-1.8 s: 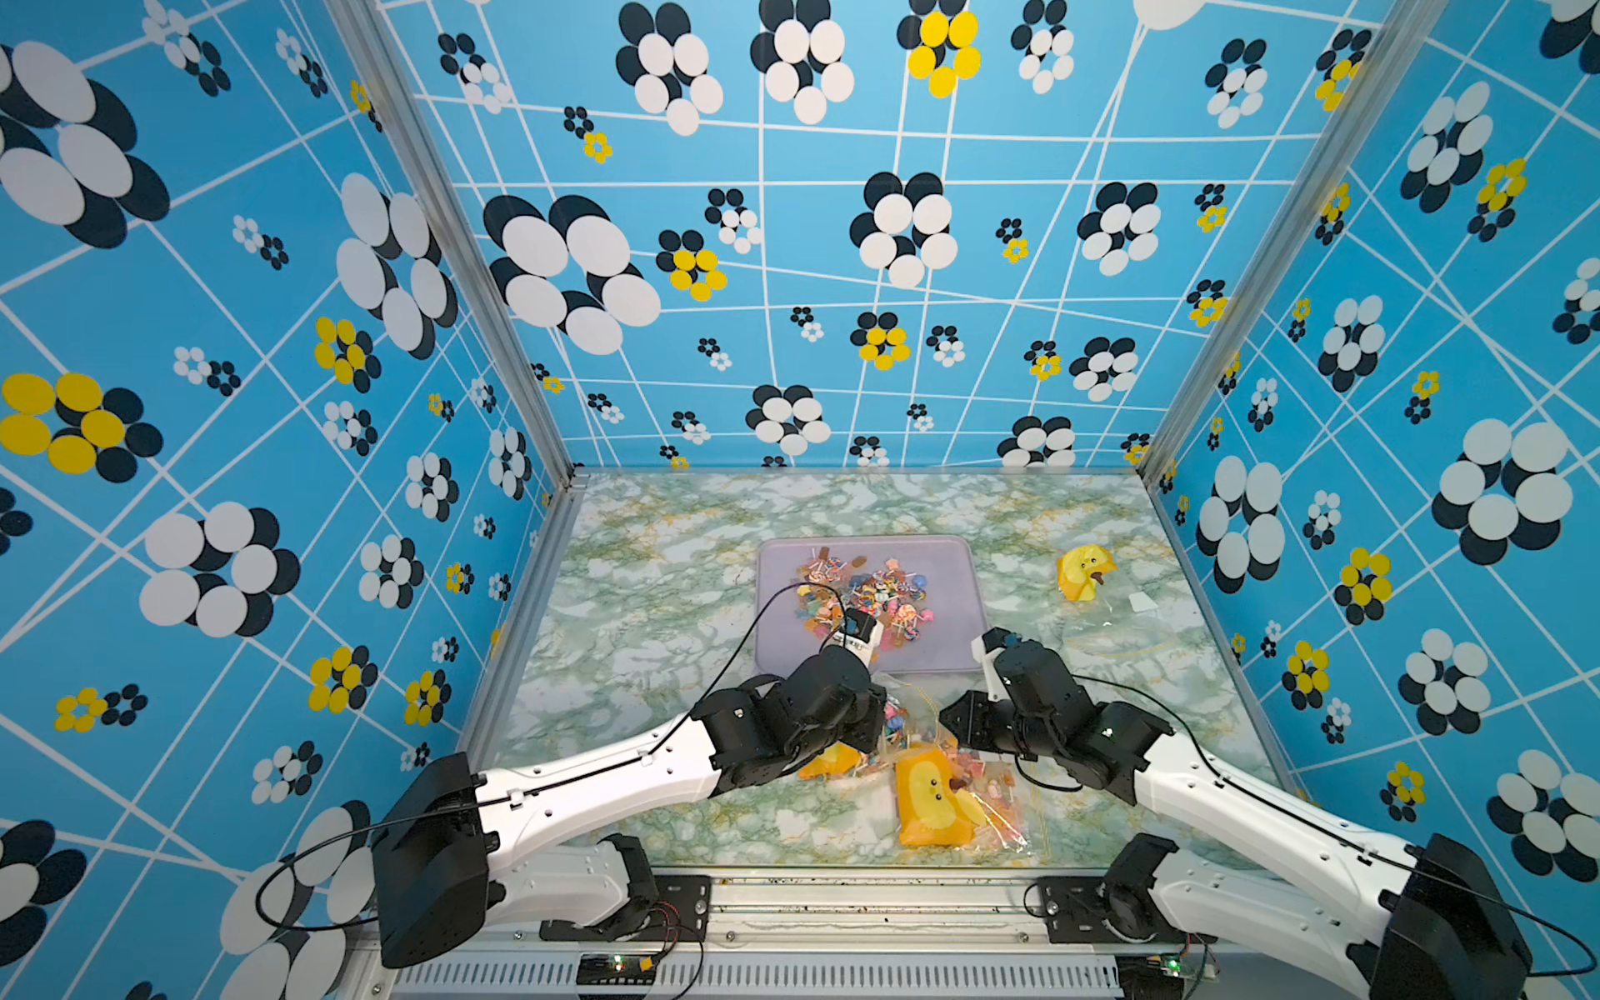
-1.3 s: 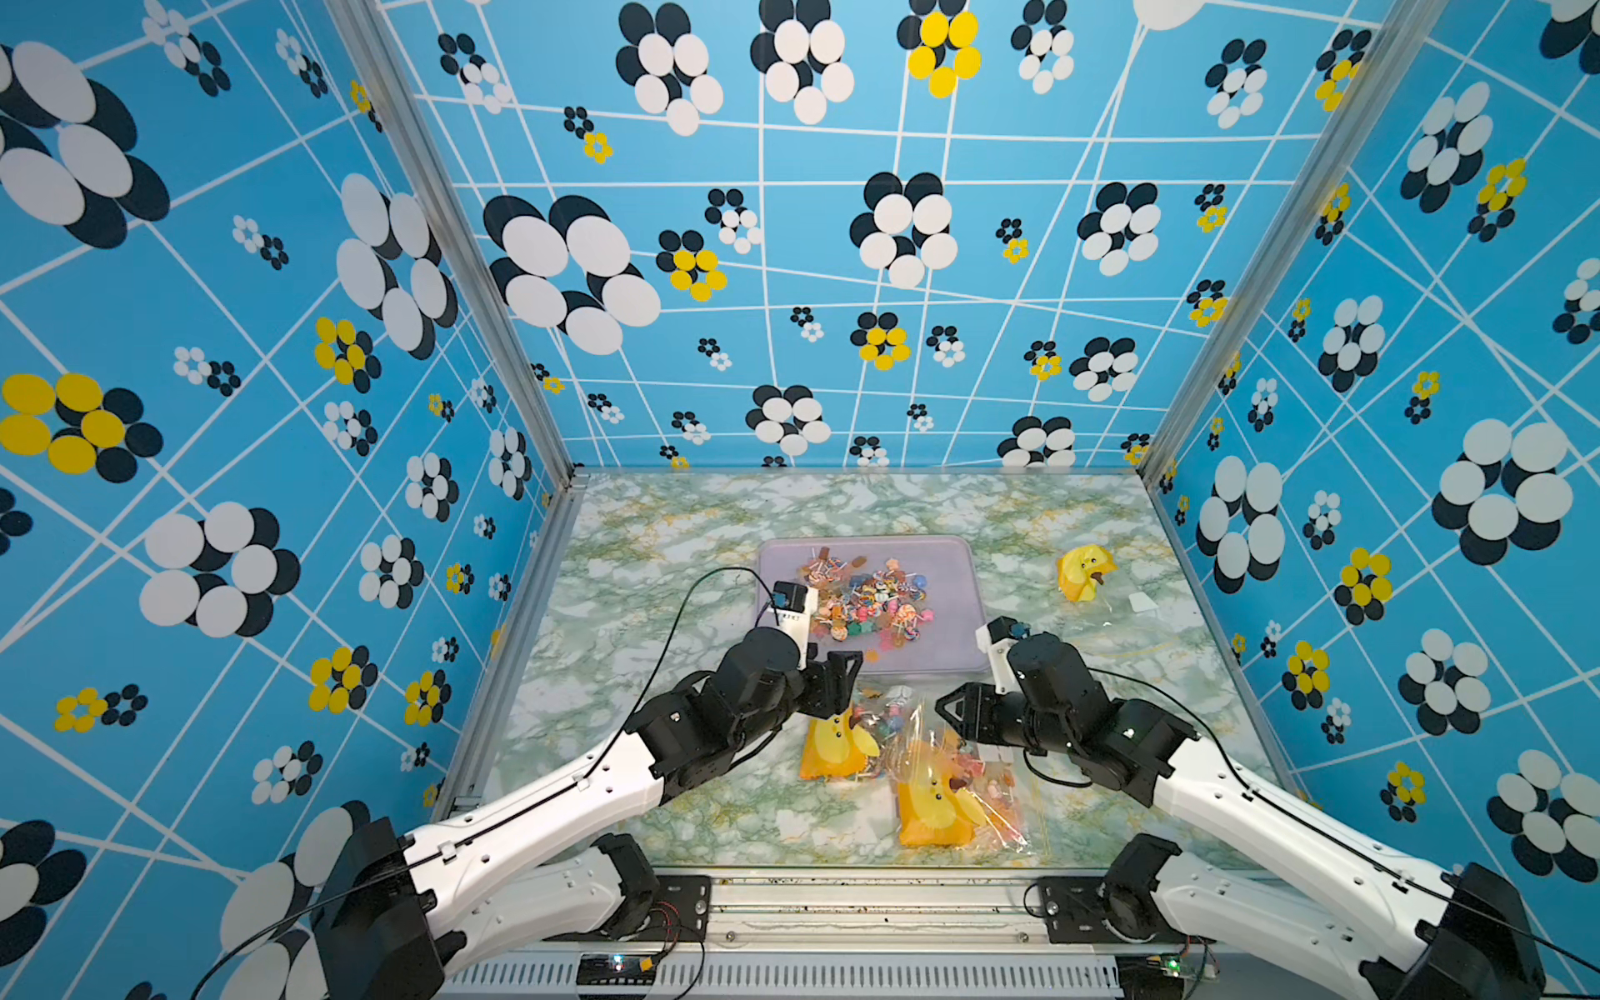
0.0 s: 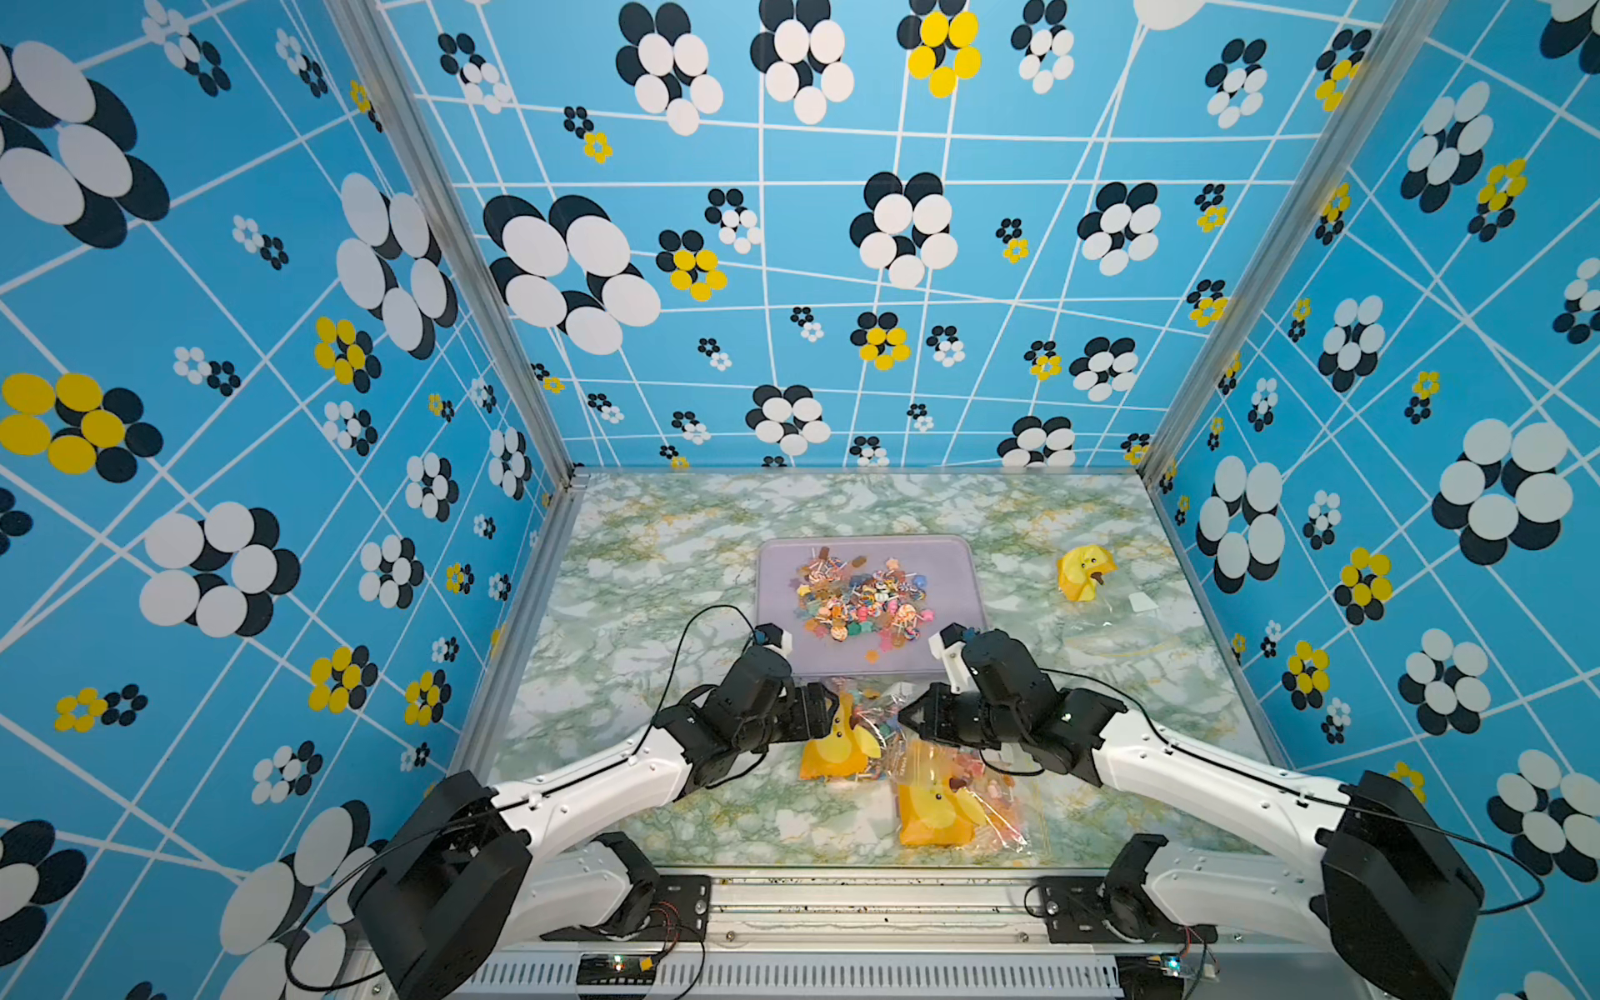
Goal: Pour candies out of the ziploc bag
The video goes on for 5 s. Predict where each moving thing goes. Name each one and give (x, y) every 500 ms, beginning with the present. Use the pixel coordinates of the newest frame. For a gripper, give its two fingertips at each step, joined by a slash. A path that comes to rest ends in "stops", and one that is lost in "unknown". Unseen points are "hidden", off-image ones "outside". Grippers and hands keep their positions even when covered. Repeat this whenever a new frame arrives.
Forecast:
ziploc candy bag with yellow duck print: (857, 737) (865, 735) (868, 735) (874, 734) (880, 724) (863, 702) (841, 660) (834, 619) (840, 600) (844, 588) (848, 580)
robot's left gripper: (793, 706)/(837, 701) (798, 722)/(842, 717) (823, 729)/(860, 726) (845, 725)/(854, 724) (842, 711)/(851, 710) (830, 686)/(831, 686) (809, 651)/(810, 650) (801, 594)/(802, 594) (806, 574)/(807, 574) (810, 554)/(812, 554) (815, 536)/(816, 536)
robot's right gripper: (900, 717)/(901, 717) (913, 710)/(914, 710) (913, 710)/(914, 710) (912, 711)/(913, 711) (896, 684)/(897, 684) (877, 655)/(878, 655) (861, 616)/(862, 616) (850, 570)/(851, 570) (860, 567)/(861, 567) stops

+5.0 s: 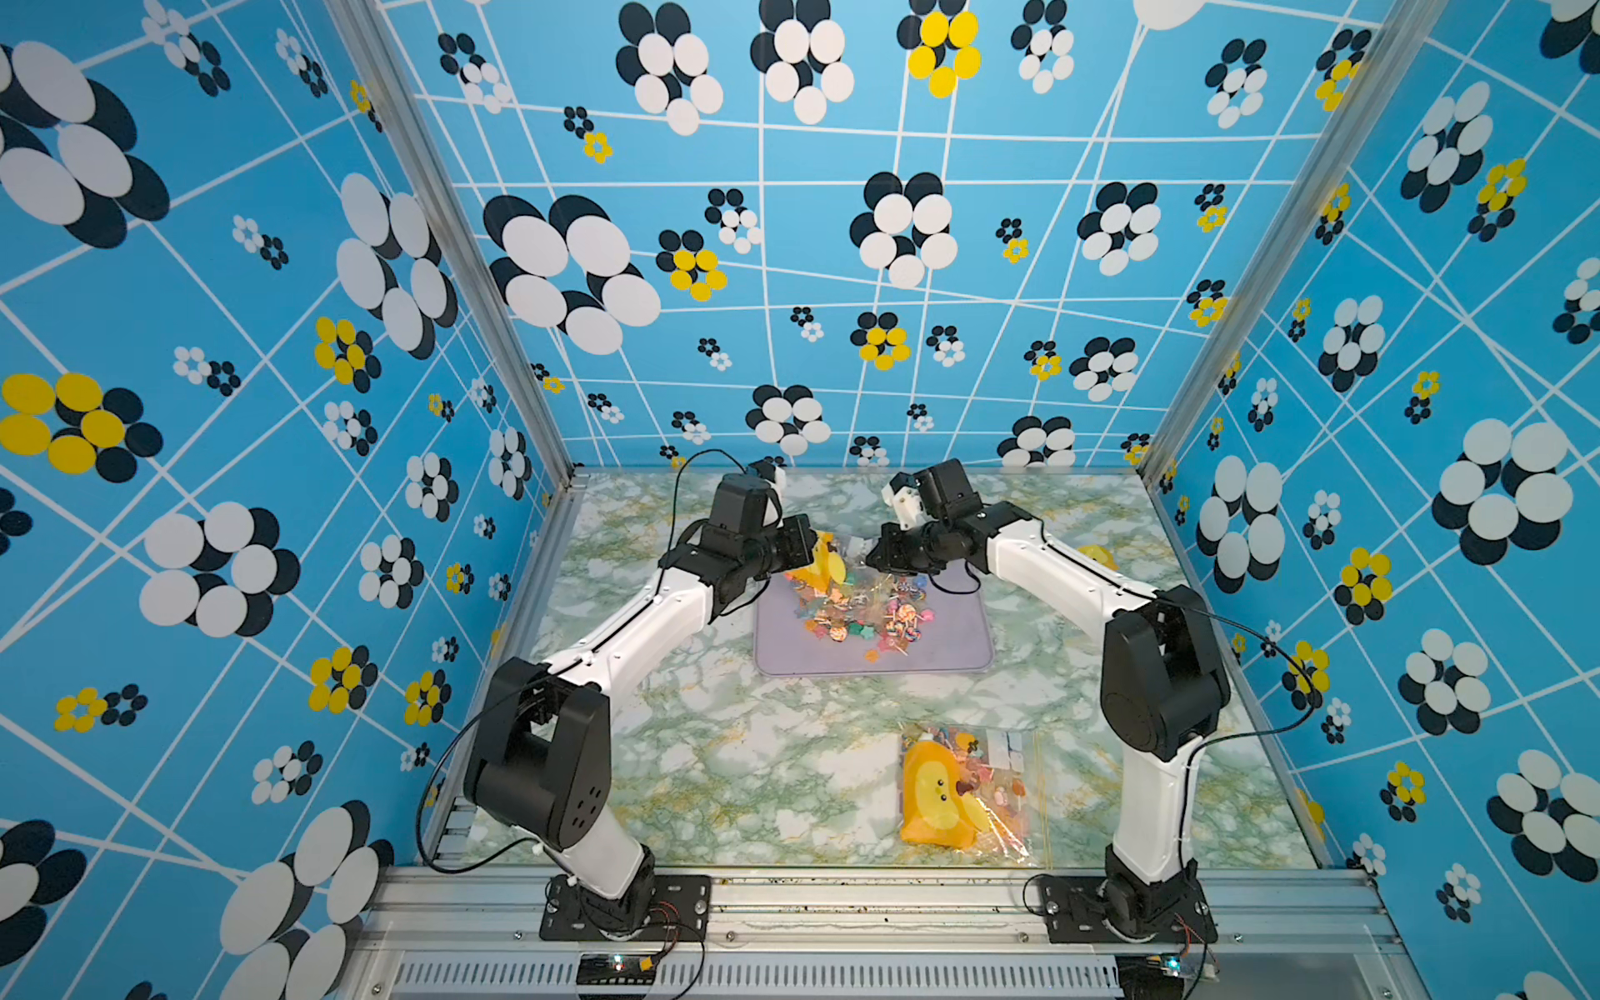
robot's left gripper: (815, 536)/(816, 536) (818, 526)/(819, 526) (822, 520)/(823, 520) (831, 514)/(832, 514) (842, 511)/(843, 511) (845, 507)/(846, 507) (844, 505)/(845, 505) (842, 502)/(842, 502) (829, 505)/(830, 505) (811, 511)/(812, 511) (806, 516)/(807, 516)
robot's right gripper: (868, 561)/(868, 561) (872, 555)/(873, 555) (874, 550)/(875, 550) (880, 547)/(881, 547) (884, 542)/(884, 542) (881, 542)/(882, 542) (875, 541)/(877, 542) (870, 541)/(871, 542) (855, 548)/(856, 549) (839, 554)/(841, 554) (829, 560)/(831, 561)

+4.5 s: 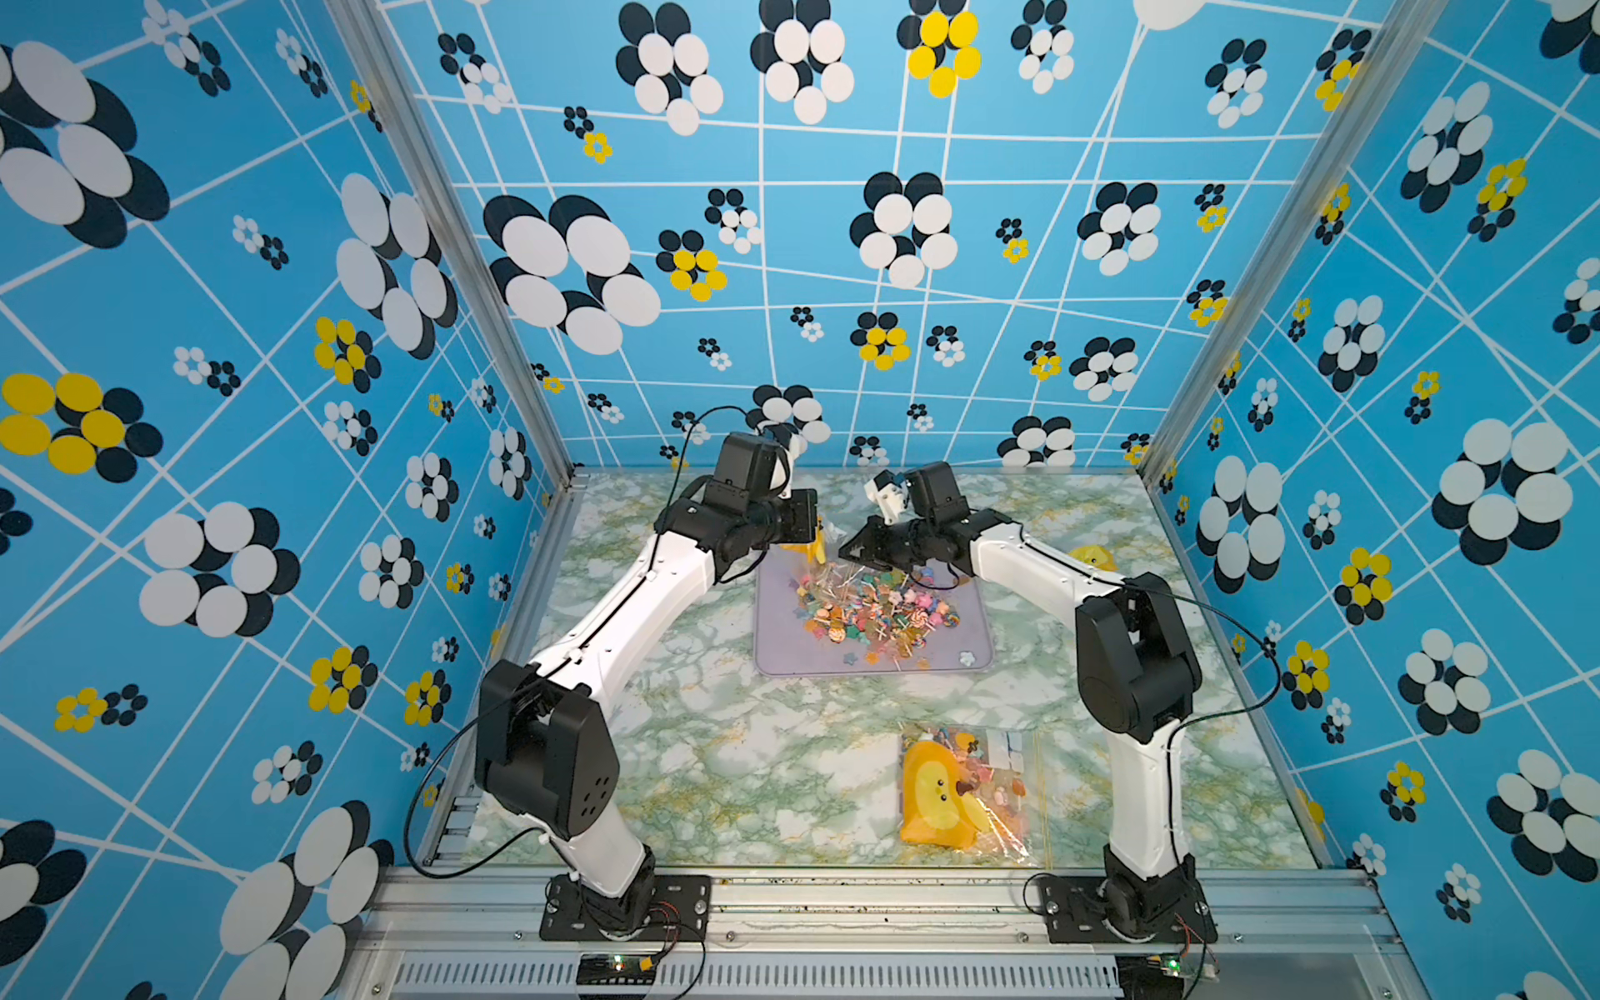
ziploc candy bag with yellow duck print: (830, 570) (824, 570) (826, 566) (831, 561) (816, 573) (794, 592) (775, 607) stops
robot's left gripper: (813, 511)/(814, 511) (806, 516)/(807, 516) (810, 498)/(811, 498) (810, 498)/(811, 498) (815, 515)/(816, 515) (816, 529)/(829, 533) (775, 548)/(809, 554) (680, 621)/(717, 598) (698, 641)/(725, 613) (715, 636)/(731, 616) (727, 616)/(728, 615)
robot's right gripper: (841, 554)/(842, 554) (829, 560)/(831, 561) (830, 571)/(832, 572) (838, 589)/(840, 590) (888, 560)/(892, 561) (890, 571)/(894, 572) (893, 567)/(898, 568) (851, 553)/(869, 555) (771, 533)/(795, 533) (767, 564)/(770, 564) (770, 562)/(772, 562)

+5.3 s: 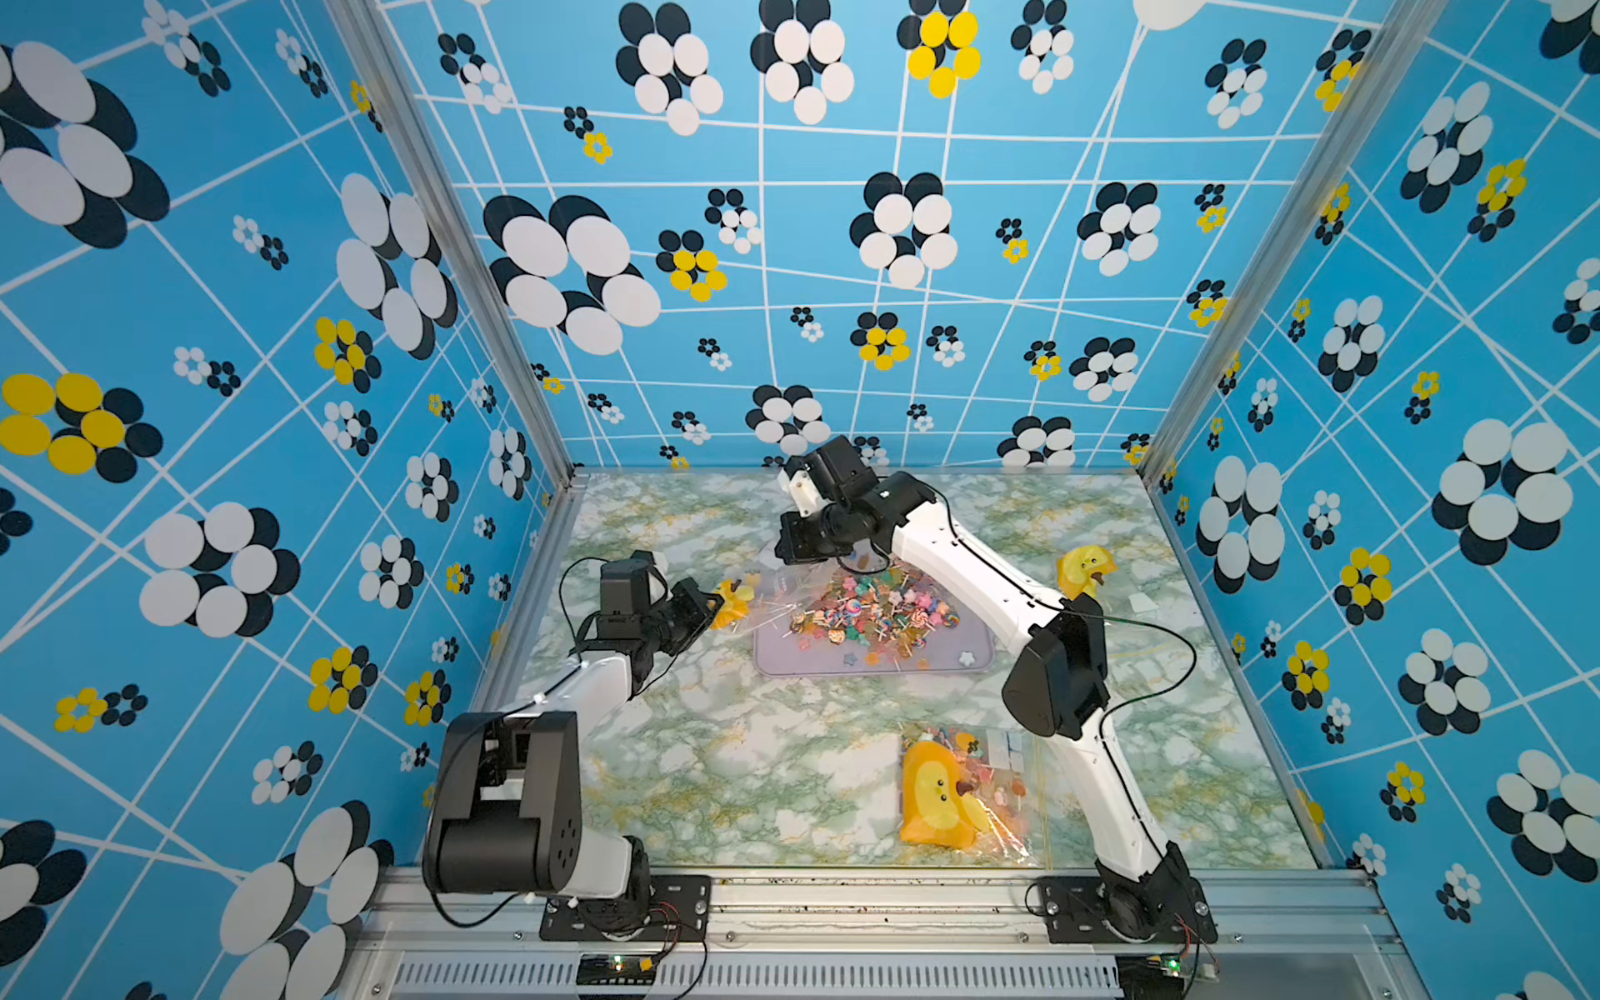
ziploc candy bag with yellow duck print: (772, 592) (784, 582) (807, 578) (820, 575) (822, 572) (825, 570) (825, 567) (825, 567) (819, 584) (810, 589) (803, 597)
robot's left gripper: (721, 600)/(721, 599) (730, 579)/(731, 579) (765, 559)/(766, 559) (791, 545)/(793, 545) (806, 541)/(808, 542) (823, 530)/(824, 531) (824, 525)/(825, 526) (828, 526)/(829, 527) (812, 543)/(813, 543) (753, 556)/(787, 563) (731, 593)/(768, 591)
robot's right gripper: (777, 552)/(778, 552) (810, 546)/(811, 546) (842, 561)/(843, 561) (847, 566)/(848, 566) (841, 573)/(842, 573) (833, 567)/(833, 567) (825, 562)/(826, 562) (825, 562)/(826, 562) (833, 574)/(834, 575) stops

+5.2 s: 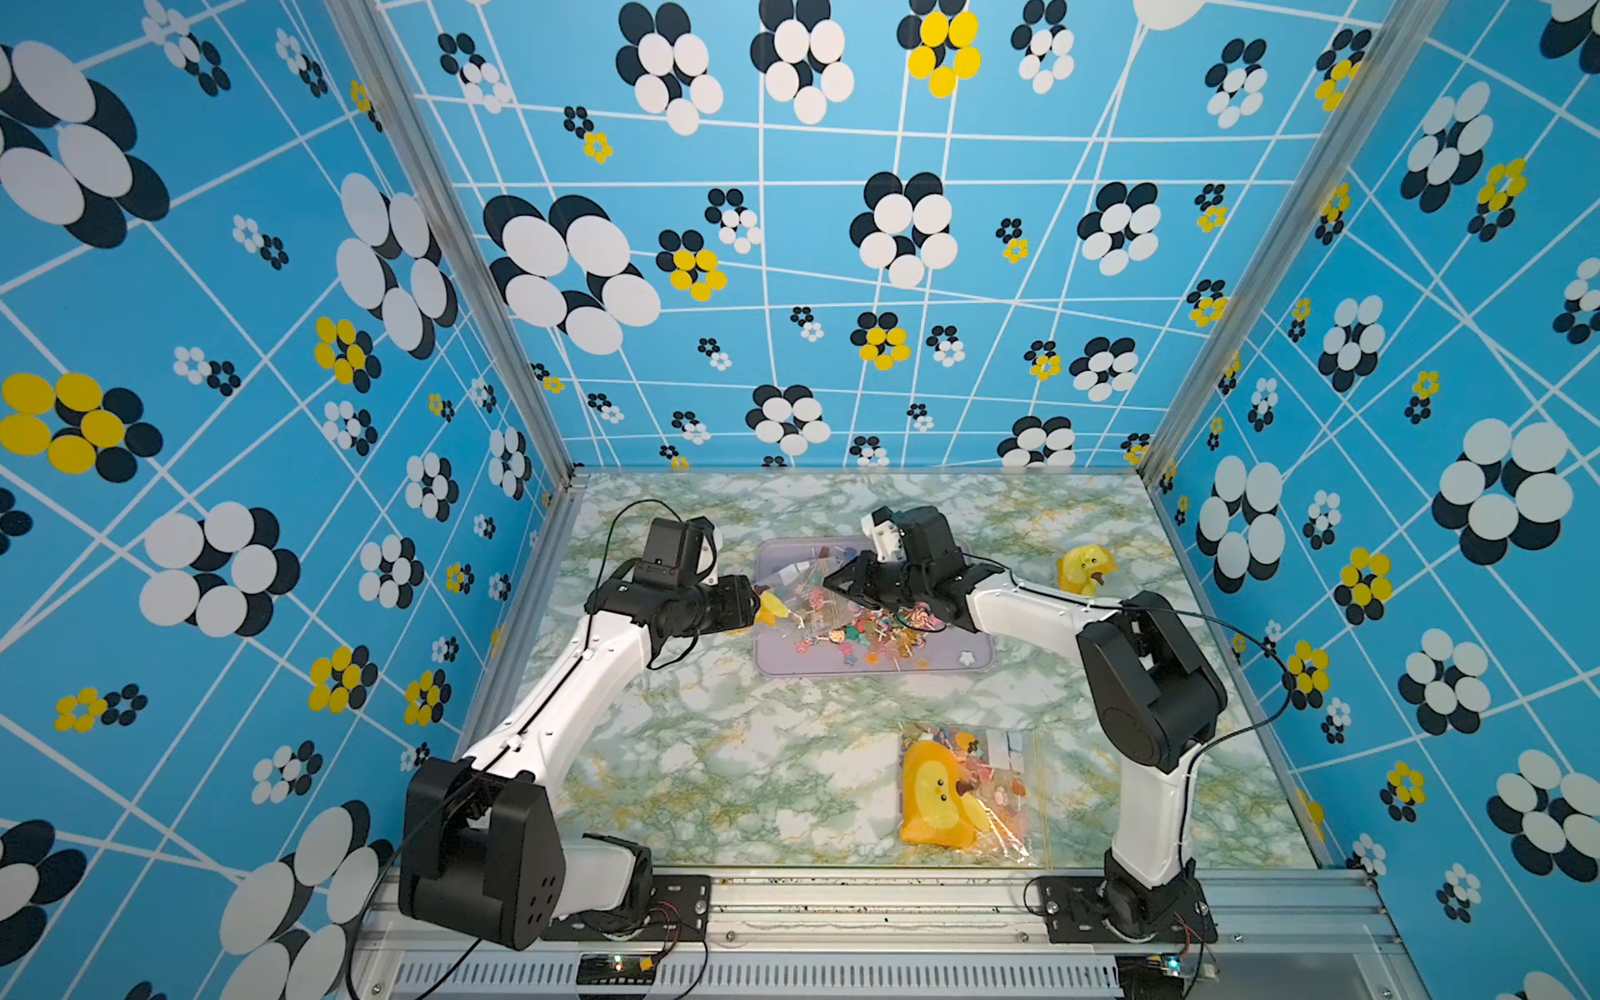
ziploc candy bag with yellow duck print: (800, 600) (775, 633) (776, 656) (776, 656) (778, 649) (790, 633) (803, 618) (865, 585) (883, 555) (905, 540) (952, 527)
robot's left gripper: (725, 609)/(759, 603) (706, 639)/(737, 621) (707, 658)/(732, 635) (737, 667)/(738, 666) (725, 624)/(726, 623) (726, 622)/(726, 622) (724, 622)/(729, 618) (710, 630)/(732, 614) (700, 635)/(726, 618) (698, 652)/(730, 635) (692, 656)/(728, 639)
robot's right gripper: (824, 582)/(830, 585) (808, 605)/(809, 605) (817, 625)/(818, 625) (810, 633)/(811, 633) (825, 617)/(825, 617) (828, 620)/(829, 620) (854, 587)/(855, 586) (886, 560)/(887, 560) (917, 533)/(918, 533) (945, 517)/(946, 517) (996, 507)/(997, 507)

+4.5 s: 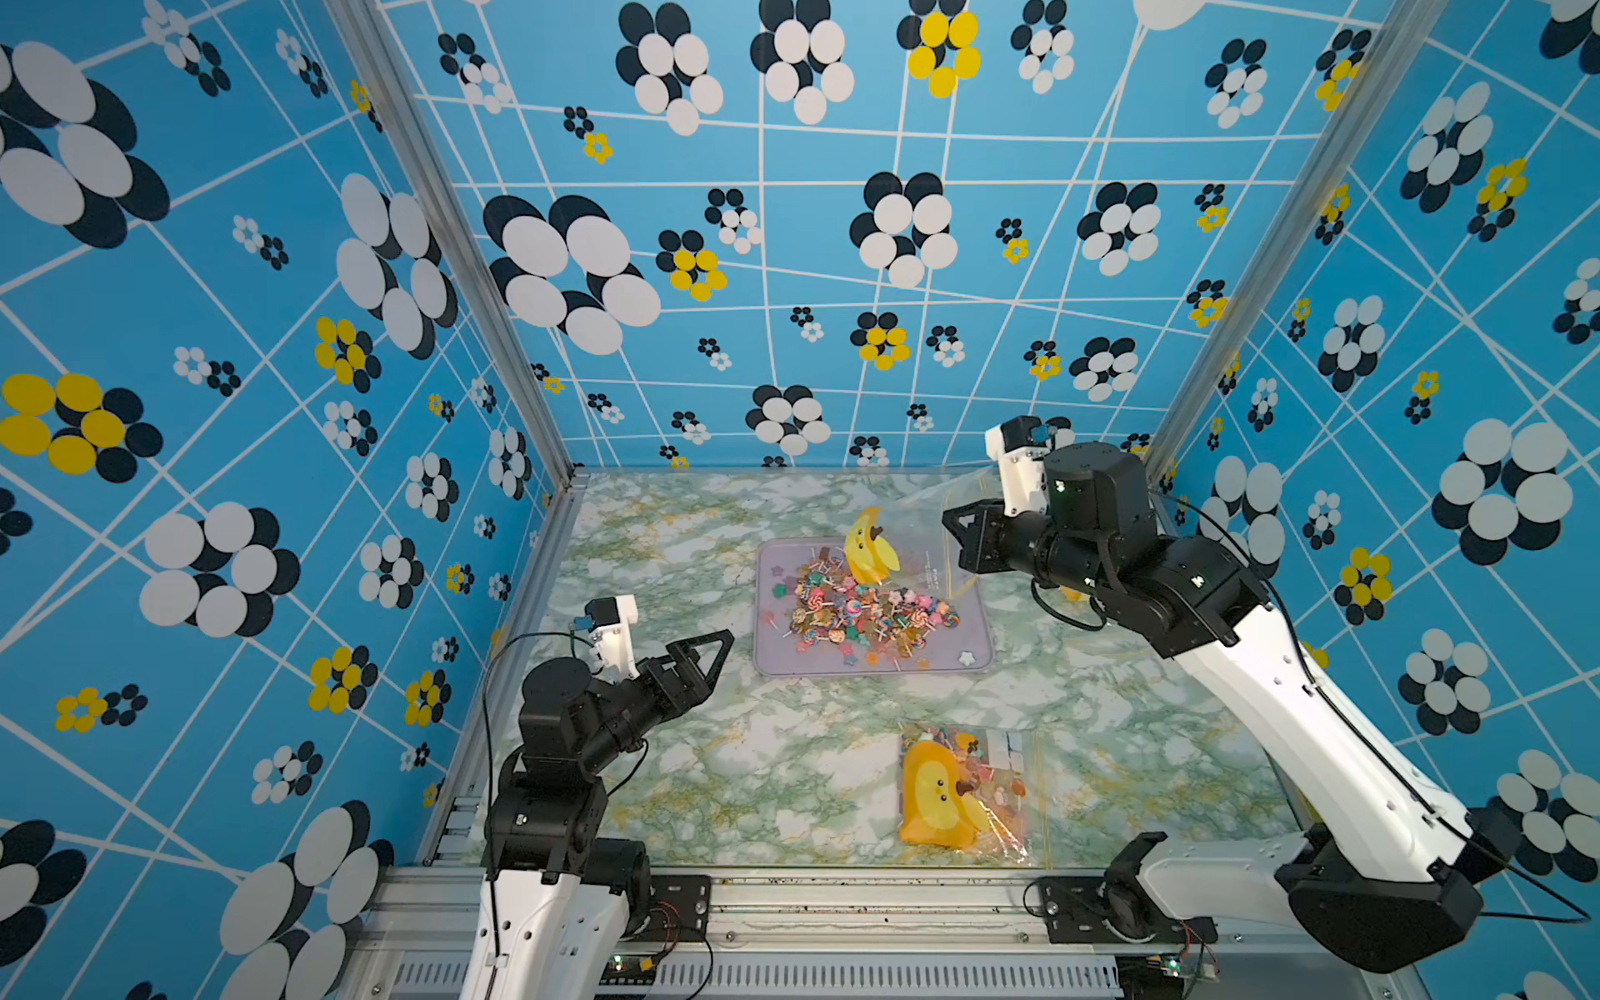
ziploc candy bag with yellow duck print: (905, 540) (952, 527) (997, 517) (1032, 507) (1075, 515) (1088, 515) (1083, 532) (1063, 542) (1046, 550) stops
robot's left gripper: (698, 652)/(730, 635) (692, 656)/(728, 639) (694, 652)/(730, 635) (699, 646)/(735, 634) (719, 654)/(756, 645) (732, 657)/(772, 652) (732, 657)/(774, 652) (739, 663)/(783, 657) (772, 675)/(821, 675) (805, 680)/(857, 687) (815, 671)/(867, 678)
robot's right gripper: (945, 517)/(946, 517) (996, 507)/(997, 507) (1034, 492)/(1035, 492) (1067, 480)/(1069, 480) (1120, 485)/(1121, 486) (1133, 483)/(1134, 484) (1124, 503)/(1125, 504) (1118, 548)/(1149, 575) (1118, 532)/(1157, 558) (1065, 590)/(1104, 610) (1044, 656)/(1082, 674)

